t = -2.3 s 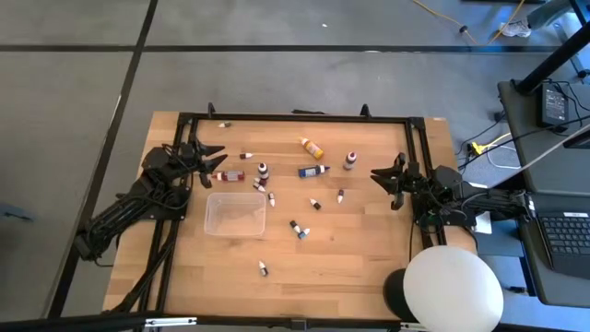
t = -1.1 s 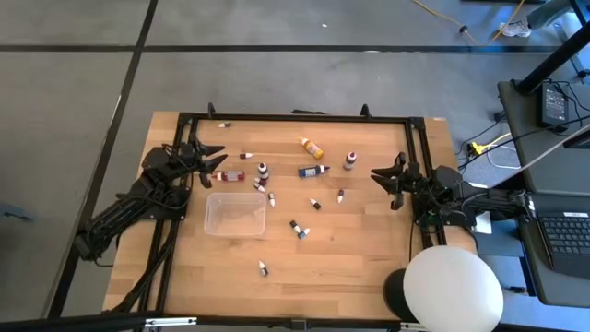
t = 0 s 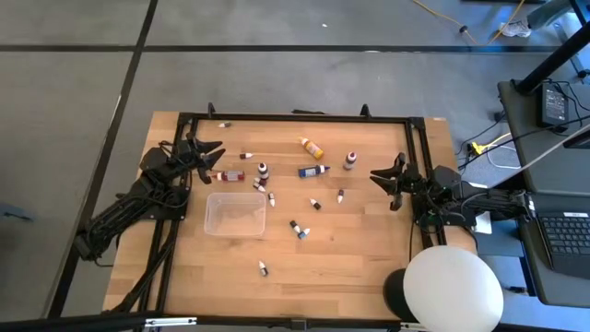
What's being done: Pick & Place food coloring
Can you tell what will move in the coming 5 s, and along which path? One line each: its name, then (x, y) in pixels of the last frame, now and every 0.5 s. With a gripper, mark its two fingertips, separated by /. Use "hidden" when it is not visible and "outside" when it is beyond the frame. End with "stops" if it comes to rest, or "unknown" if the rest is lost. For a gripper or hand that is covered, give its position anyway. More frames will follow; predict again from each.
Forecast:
robot's left gripper: (223, 143)/(226, 150) (223, 143)/(227, 153) (223, 143)/(227, 153) (227, 152)/(233, 160) (215, 157)/(221, 165) (215, 169)/(220, 177) (218, 171)/(221, 180) (221, 170)/(223, 179) (220, 172)/(222, 180) stops
robot's right gripper: (370, 177)/(371, 172) (371, 175)/(372, 170) (376, 169)/(377, 164) (377, 164)/(379, 159) stops

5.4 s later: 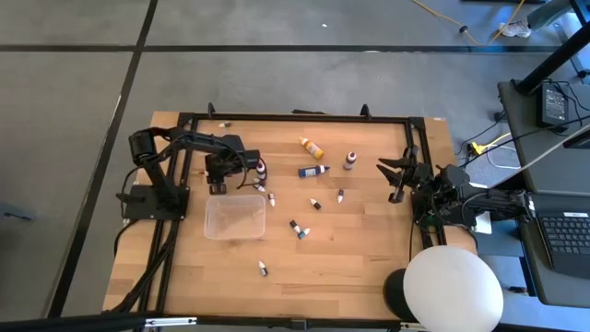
large red food coloring bottle: (219, 173) (231, 172) (234, 157) (258, 178) (283, 199) (285, 214) stops
robot's left gripper: (207, 170)/(207, 178) (221, 168)/(221, 176) (223, 153)/(224, 161) (275, 158)/(275, 168) (308, 200)/(302, 210) (302, 213)/(296, 222) stops
robot's right gripper: (377, 165)/(378, 159) (377, 165)/(378, 159) (377, 165)/(378, 159) (377, 164)/(379, 159) (378, 164)/(379, 159) (372, 168)/(372, 164) (361, 178)/(360, 174) (339, 189)/(337, 183) (321, 193)/(321, 185) (314, 216)/(309, 198) (310, 224)/(304, 205)

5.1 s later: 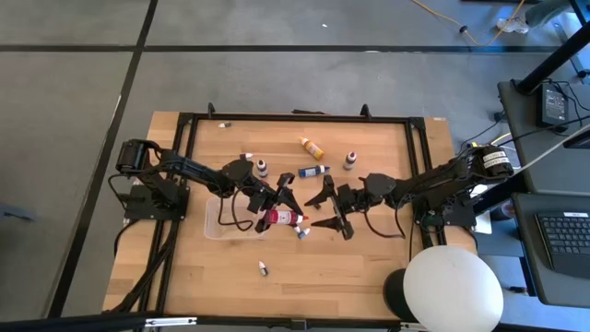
robot's right gripper: (311, 225)/(304, 206) (309, 222)/(303, 203) (298, 225)/(292, 206) (296, 224)/(291, 208) (296, 223)/(291, 209) (297, 224)/(292, 211) (299, 230)/(291, 208) (299, 228)/(291, 206) (298, 225)/(290, 204) (297, 225)/(290, 204) (297, 224)/(291, 209)

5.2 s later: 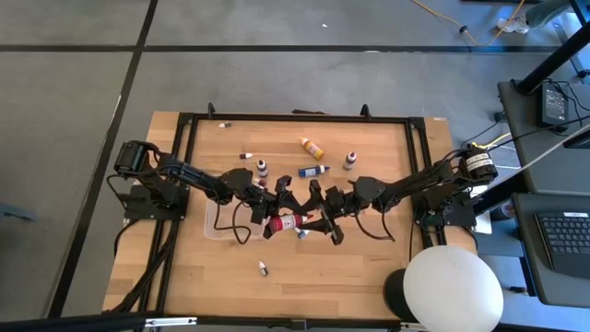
robot's left gripper: (306, 220)/(302, 230) (307, 218)/(304, 228) (309, 214)/(304, 228) stops

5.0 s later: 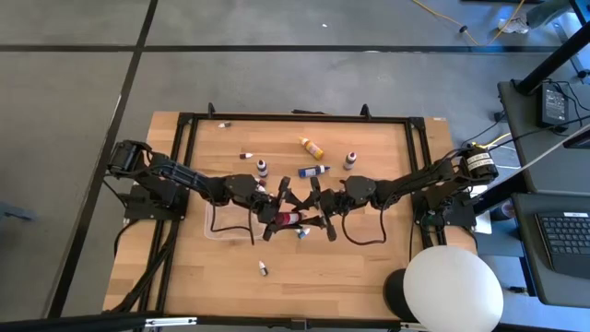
large red food coloring bottle: (289, 219) (292, 213) (295, 208) (296, 199) (300, 189) (305, 187) (304, 187) (301, 188) (298, 191) (297, 194) (295, 196)
robot's left gripper: (309, 209)/(303, 226) (307, 208)/(301, 225) (302, 205)/(296, 223) (291, 194)/(286, 213) (283, 187)/(280, 205) (281, 187)/(279, 205) (280, 185)/(278, 203) (280, 185)/(278, 203) (280, 184)/(279, 202) stops
robot's right gripper: (295, 225)/(292, 214) (294, 223)/(292, 213) (295, 217)/(294, 207) (298, 199)/(297, 190) (305, 182)/(300, 179) (307, 187)/(300, 191) (306, 182)/(298, 185) (305, 182)/(296, 186) (302, 186)/(294, 190) (298, 191)/(290, 196) (298, 191)/(290, 196)

